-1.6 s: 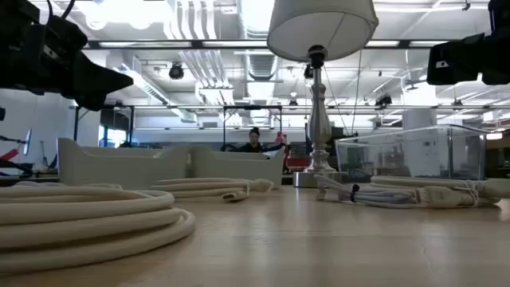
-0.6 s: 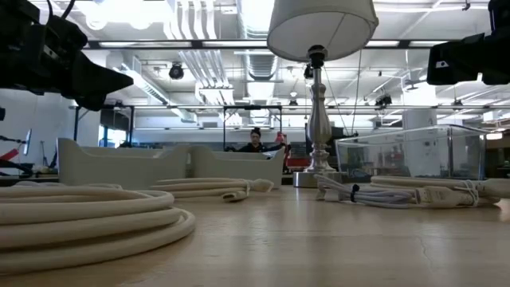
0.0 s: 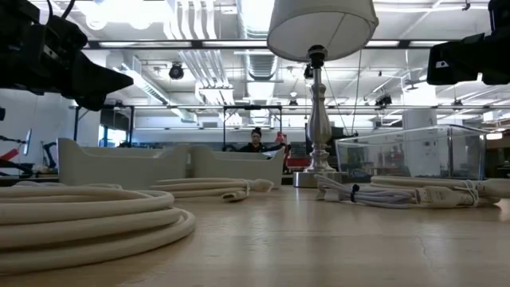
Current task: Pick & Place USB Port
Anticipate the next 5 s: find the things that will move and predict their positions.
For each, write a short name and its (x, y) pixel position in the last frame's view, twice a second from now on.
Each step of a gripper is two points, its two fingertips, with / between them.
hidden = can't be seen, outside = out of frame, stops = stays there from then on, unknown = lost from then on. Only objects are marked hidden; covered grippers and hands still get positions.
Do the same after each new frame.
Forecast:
robot's right gripper: (448, 54)/(444, 55) (448, 54)/(444, 55) (448, 54)/(444, 55) (448, 54)/(444, 55) (448, 54)/(444, 55) (448, 54)/(444, 55) (448, 54)/(444, 55) (443, 55)/(439, 56) (438, 26)/(435, 26) outside (404, 2)/(401, 6)

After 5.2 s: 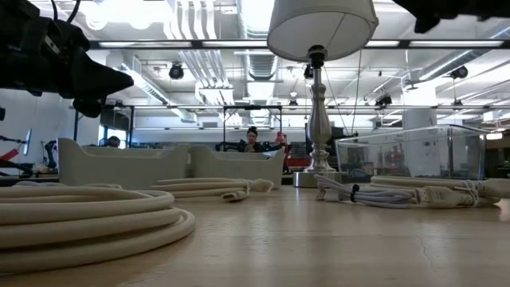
gray USB cable bundle: (38, 188) (38, 188) (38, 188) (38, 188) (38, 188) (38, 188) (38, 188) (38, 188) (38, 188) (59, 178) (95, 160)
robot's left gripper: (131, 92)/(130, 90) (131, 92)/(130, 90) (131, 90)/(130, 89) (129, 61)/(127, 59) (136, 48)/(130, 35) (136, 56)/(134, 44) (25, 115)/(27, 105) (10, 168)/(13, 169) (6, 203)/(6, 207) (80, 152)/(80, 152) (148, 99)/(149, 99)
robot's right gripper: outside outside/(328, 10) (326, 69)/(327, 77) (344, 86)/(341, 97) (346, 84)/(340, 95) (343, 82)/(336, 90) (336, 69)/(326, 76) stops

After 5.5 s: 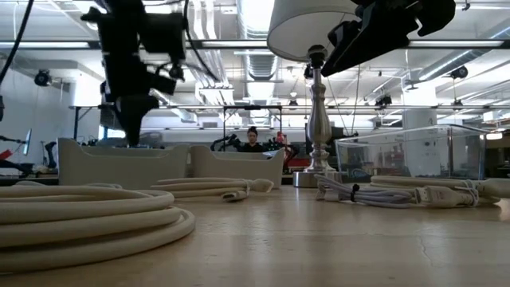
light gray USB cable bundle: (70, 192) (70, 192) (70, 192) (70, 192) (70, 192) (70, 192) (73, 191) (75, 191) (133, 135) (125, 116) hidden
robot's left gripper: (133, 140)/(134, 141) (125, 160)/(126, 162) (139, 146)/(140, 152) (172, 115)/(175, 115) (157, 115)/(154, 111) (95, 153)/(86, 150) (66, 197)/(57, 196) (81, 197)/(77, 197) (146, 135)/(144, 133) (134, 117)/(133, 118) (131, 166)/(131, 167)
robot's right gripper: (336, 70)/(324, 74) (336, 69)/(325, 75) (336, 69)/(325, 75) (331, 97)/(325, 104) (336, 132)/(332, 138) (336, 131)/(332, 138) (338, 132)/(329, 136) (322, 116)/(314, 120) stops

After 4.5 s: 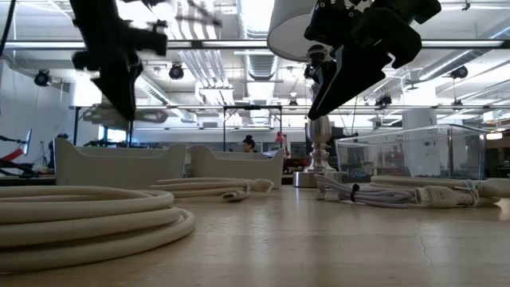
lavender USB cable with black tie: (365, 192) (365, 192) (365, 192) (365, 192) (368, 192) (376, 192) (385, 191) (379, 184) (335, 135) (274, 74) (258, 58)
robot's left gripper: (134, 117)/(133, 118) (131, 166)/(131, 167) (134, 167)/(134, 168) (140, 163)/(139, 165) (186, 117)/(188, 116) (195, 113)/(197, 113) (197, 112)/(199, 111) (198, 112)/(200, 111) (202, 118)/(204, 115) (235, 89)/(234, 80) (250, 66)/(250, 54)
robot's right gripper: (320, 113)/(312, 117) (320, 113)/(312, 117) (320, 113)/(311, 117) (320, 114)/(311, 117) (332, 154)/(327, 157) (330, 181)/(332, 183) (336, 201)/(338, 201) (339, 197)/(339, 197) (282, 135)/(282, 136) (234, 23)/(234, 23) (232, 25)/(232, 25)

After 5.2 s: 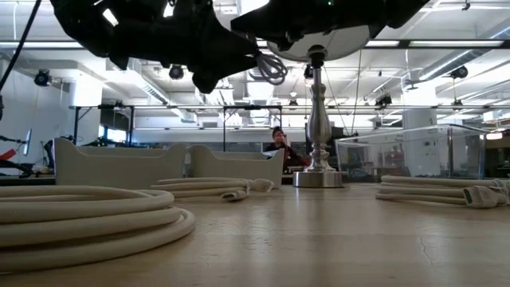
lavender USB cable with black tie: (261, 58) (257, 60) (238, 77) (190, 96) hidden hidden hidden hidden hidden hidden hidden
robot's left gripper: (257, 64)/(257, 52) (259, 60)/(259, 58) (250, 87)/(250, 85) (176, 99)/(177, 98) (118, 143)/(119, 144) (117, 162)/(118, 166) (136, 125)/(137, 127) (62, 91)/(49, 86) outside outside outside
robot's right gripper: (232, 25)/(232, 25) (232, 24)/(232, 25) (240, 32)/(240, 37) (279, 41)/(276, 51) (281, 51)/(278, 59) (281, 51)/(278, 59) (282, 53)/(278, 61) (283, 56)/(280, 64) (283, 56)/(279, 62) (277, 40)/(271, 44) (275, 36)/(269, 38)

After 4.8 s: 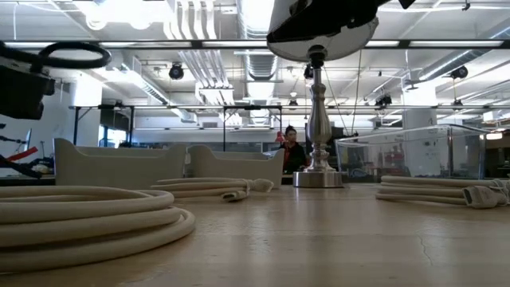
white looped cable: hidden hidden (20, 162) (88, 118) (187, 96) (228, 126) (232, 147) (233, 154) (234, 160) stops
thick white coiled cable: (84, 226) (84, 226) (93, 230) (101, 233) stops
robot's left gripper: outside outside outside (125, 111)/(125, 112) (199, 73)/(199, 74) (224, 113)/(225, 114) (223, 142)/(224, 144) (223, 122)/(226, 129) (216, 121)/(220, 128) (226, 104)/(227, 104) (215, 134)/(211, 131)
robot's right gripper: (275, 36)/(269, 39) (275, 36)/(269, 38) (274, 35)/(269, 39) (274, 35)/(271, 42) (288, 64)/(285, 70) (304, 83)/(301, 89) (308, 90)/(306, 97) (308, 91)/(306, 98) (309, 91)/(306, 98) (308, 91)/(304, 96) (296, 82)/(292, 87)

